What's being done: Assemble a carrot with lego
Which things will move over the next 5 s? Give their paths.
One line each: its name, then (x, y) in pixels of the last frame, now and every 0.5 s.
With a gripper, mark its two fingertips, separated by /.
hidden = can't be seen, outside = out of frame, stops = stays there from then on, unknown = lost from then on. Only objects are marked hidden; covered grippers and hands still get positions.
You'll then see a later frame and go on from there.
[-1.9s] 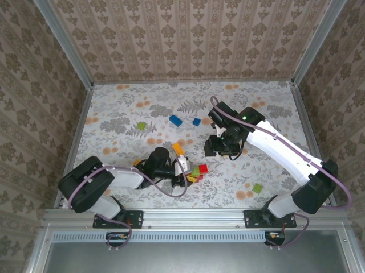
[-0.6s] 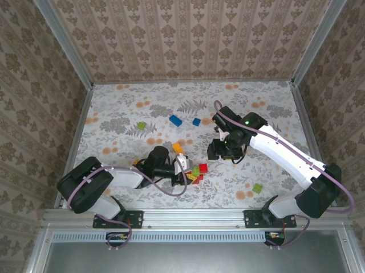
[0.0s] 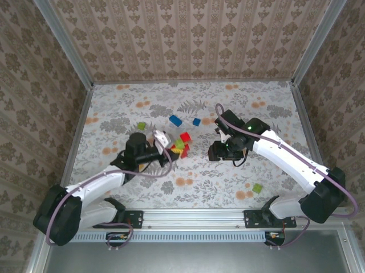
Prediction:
red and green lego assembly: (181, 145) (165, 112) (158, 101) (159, 106) (153, 106) (156, 108) (159, 110) stops
robot's left gripper: (179, 145)/(182, 150) (162, 113)/(167, 115) (155, 102)/(160, 101) (156, 107)/(160, 107) (151, 107)/(156, 106) (152, 110)/(158, 108) (149, 109)/(157, 107) (137, 85)/(148, 84) (103, 121)/(121, 114) (102, 119)/(120, 111) (103, 117)/(120, 110)
robot's right gripper: (212, 158)/(224, 158) (208, 161)/(219, 160) (205, 166)/(215, 165) (205, 167)/(214, 166) (204, 167)/(214, 167) (204, 168)/(214, 167) (204, 168)/(214, 167) (193, 159)/(205, 155) (168, 160)/(179, 152) (176, 153)/(187, 145) (176, 153)/(185, 146)

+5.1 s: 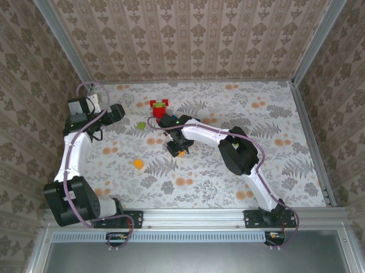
long orange brick: (179, 150) (179, 150) (179, 149) hidden (140, 160) (138, 161) stops
robot's left gripper: (104, 117)/(121, 110) (105, 117)/(121, 110) (102, 118)/(119, 111) (93, 123)/(110, 113) stops
robot's right gripper: (176, 153)/(185, 146) (176, 152)/(183, 147) (170, 153)/(175, 149) (139, 156)/(143, 152) (137, 162)/(142, 158) (134, 161)/(139, 157) (134, 164)/(139, 159) stops

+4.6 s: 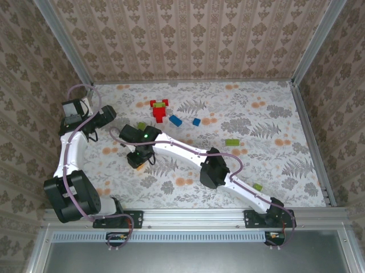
long orange brick: (137, 162) (137, 162) (136, 163) (156, 162) (180, 160) (192, 161) (194, 162) hidden hidden hidden hidden
robot's right gripper: (135, 164)/(140, 160) (133, 166)/(139, 161) (134, 164)/(140, 159) (141, 163)/(146, 158) (176, 151)/(182, 148) (190, 163)/(198, 159) (180, 158)/(193, 151) (137, 167)/(151, 156) (128, 166)/(141, 156) (133, 167)/(140, 160) (160, 169)/(165, 164)

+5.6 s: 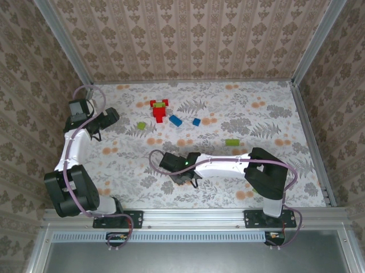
long orange brick: hidden hidden hidden hidden (194, 162) (194, 162) (194, 162) (193, 163) (187, 168) (184, 171) (183, 171)
robot's right gripper: (178, 176)/(184, 172) (180, 178)/(186, 173) (178, 180)/(187, 173) (182, 162)/(193, 154) (189, 161)/(200, 155) (190, 160)/(199, 155) (191, 161)/(198, 157) (191, 161)/(197, 158) (182, 169)/(187, 164) (181, 174)/(185, 169) (180, 173)/(184, 168)

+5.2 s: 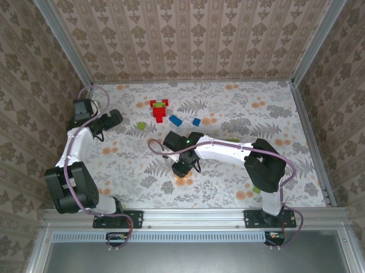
robot's right gripper: (180, 173)/(184, 168) (179, 172)/(183, 168) (179, 170)/(183, 166) (179, 172)/(182, 168) (177, 173)/(180, 169) (176, 174)/(180, 169) (177, 175)/(180, 170) (178, 176)/(181, 171) (176, 177)/(180, 172) (179, 170)/(184, 167) (186, 176)/(194, 171)

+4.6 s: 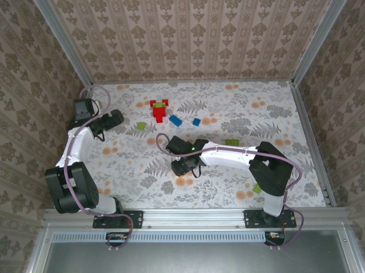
long blue brick: (176, 121) (176, 121) hidden hidden hidden (176, 121) (180, 123) (183, 126) (189, 128) hidden hidden
robot's left gripper: (102, 127)/(119, 118) (103, 127)/(119, 118) (103, 127)/(120, 118) (103, 127)/(120, 118) (104, 126)/(121, 118) (105, 125)/(121, 117) (105, 126)/(122, 117) (112, 118)/(130, 112) (127, 121)/(144, 121) (132, 123)/(145, 124) (137, 125)/(145, 126)
robot's right gripper: (179, 170)/(184, 167) (187, 177)/(197, 171) (180, 165)/(193, 156) (167, 117)/(179, 109) (174, 116)/(185, 112) (170, 121)/(179, 118) (173, 121)/(178, 119) (178, 125)/(183, 124) (190, 130)/(196, 128) stops

